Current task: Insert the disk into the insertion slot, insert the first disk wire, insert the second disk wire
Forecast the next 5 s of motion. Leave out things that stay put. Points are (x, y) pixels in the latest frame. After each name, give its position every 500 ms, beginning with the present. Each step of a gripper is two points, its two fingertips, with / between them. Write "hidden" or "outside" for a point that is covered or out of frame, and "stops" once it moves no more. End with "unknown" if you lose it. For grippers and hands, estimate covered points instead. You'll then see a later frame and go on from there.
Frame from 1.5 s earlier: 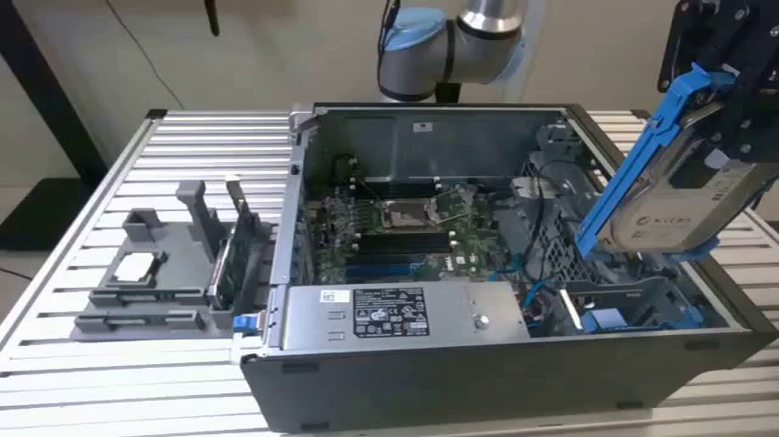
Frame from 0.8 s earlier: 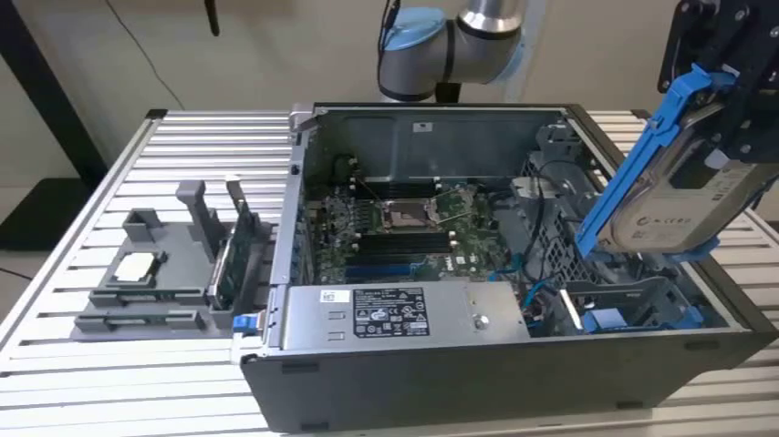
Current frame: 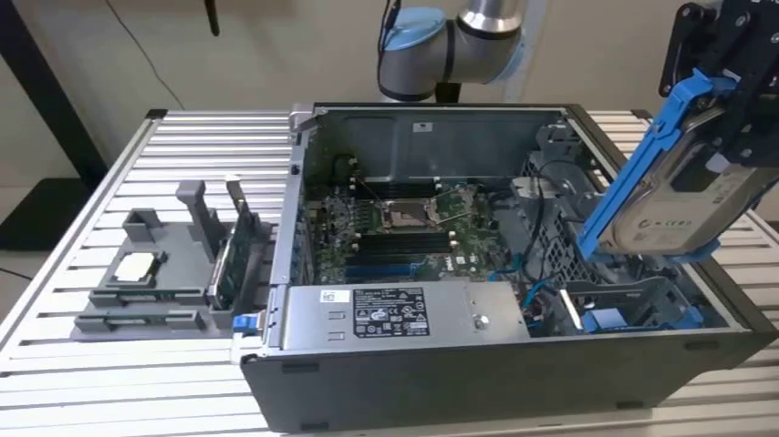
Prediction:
hard disk in blue caddy: (690, 182) (690, 185) (689, 188) (689, 191) (689, 196) (690, 201) (691, 206) (691, 211) (691, 212) (691, 213) (687, 218)
gripper: (665, 167)/(684, 186) (665, 169)/(685, 189) (665, 171)/(683, 191) (663, 176)/(682, 196) (662, 182)/(680, 202) (664, 187)/(682, 207) (666, 192)/(684, 211) (665, 196)/(683, 215) (665, 196)/(683, 216) (664, 199)/(681, 218) (660, 203)/(678, 223)

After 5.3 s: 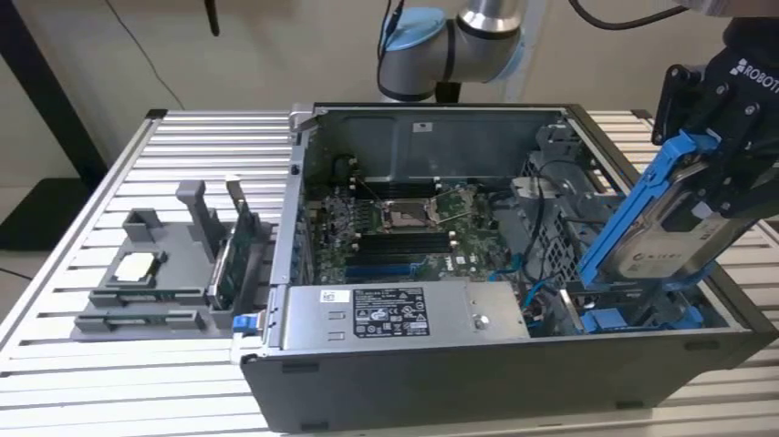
hard disk in blue caddy: (684, 222) (682, 224) (680, 225) (680, 225) (679, 225) (678, 225) (677, 228) (673, 233) (670, 239) (666, 244) (663, 249)
gripper: (658, 206)/(675, 226) (656, 210)/(673, 230) (654, 211)/(671, 231) (654, 211)/(670, 231) (653, 211)/(669, 231) (652, 211)/(669, 230) (651, 212)/(667, 232) (648, 219)/(663, 238) (645, 223)/(661, 243) (644, 227)/(660, 247) (642, 232)/(656, 252)

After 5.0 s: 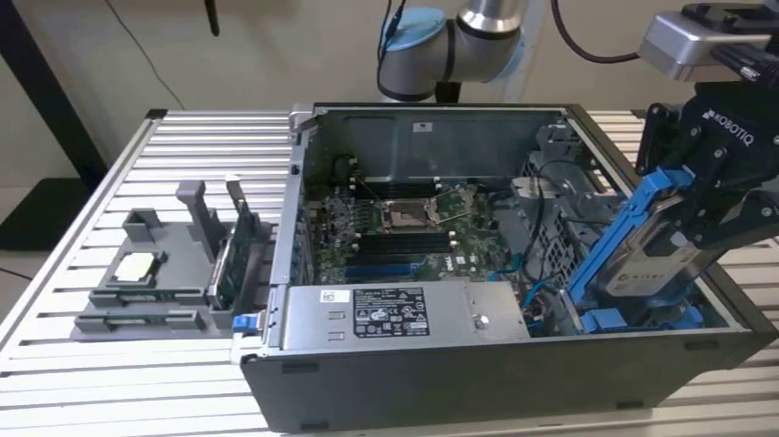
hard disk in blue caddy: (663, 249) (659, 255) (655, 262) (644, 275) (632, 290) (620, 305) (608, 320) (601, 329) stops
gripper: (642, 232)/(656, 252) (637, 238)/(652, 258) (633, 245)/(647, 265) (628, 252)/(642, 271) (627, 253)/(641, 273) (627, 253)/(641, 273) (625, 250)/(643, 276) (624, 247)/(646, 279) (625, 244)/(647, 276) (627, 241)/(650, 273) (629, 238)/(652, 270)

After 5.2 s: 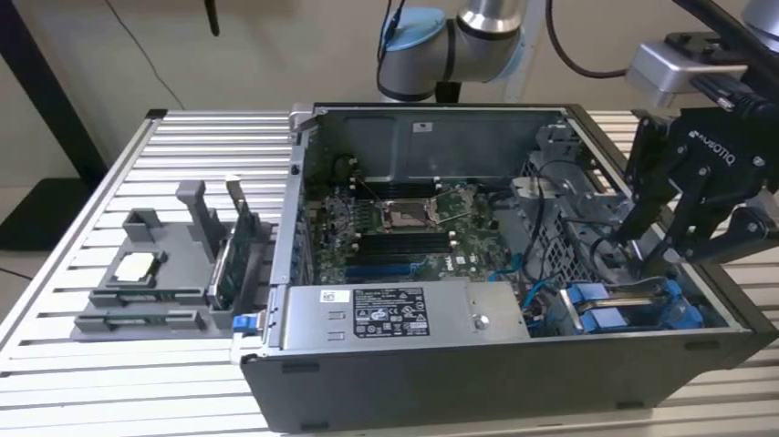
gripper: (629, 237)/(652, 269) (627, 233)/(649, 265) (626, 227)/(648, 258) (624, 222)/(646, 252) (621, 222)/(642, 252) (619, 221)/(641, 251) (617, 220)/(640, 250) (615, 219)/(637, 249) (612, 219)/(634, 248) (612, 220)/(628, 242) (611, 218)/(626, 239)

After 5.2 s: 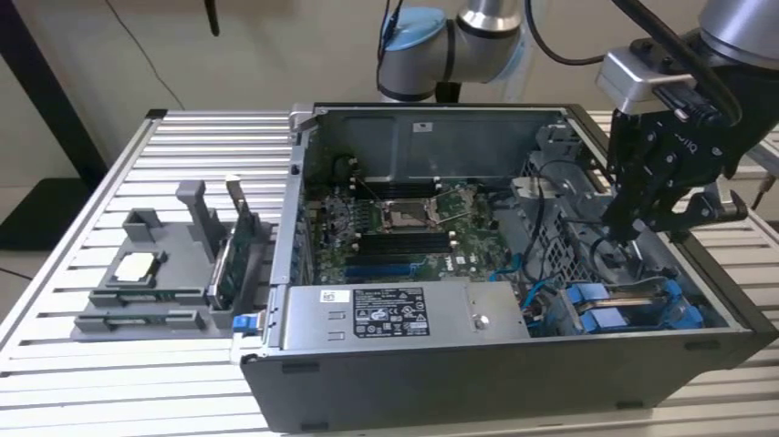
gripper: (613, 221)/(624, 237) (615, 225)/(621, 233) (616, 225)/(621, 233) (615, 226)/(620, 233) (616, 227)/(622, 235) (618, 229)/(623, 237) (620, 231)/(625, 239) (622, 235)/(627, 242) (626, 239)/(631, 246) (627, 242)/(633, 249) (627, 245)/(633, 252)

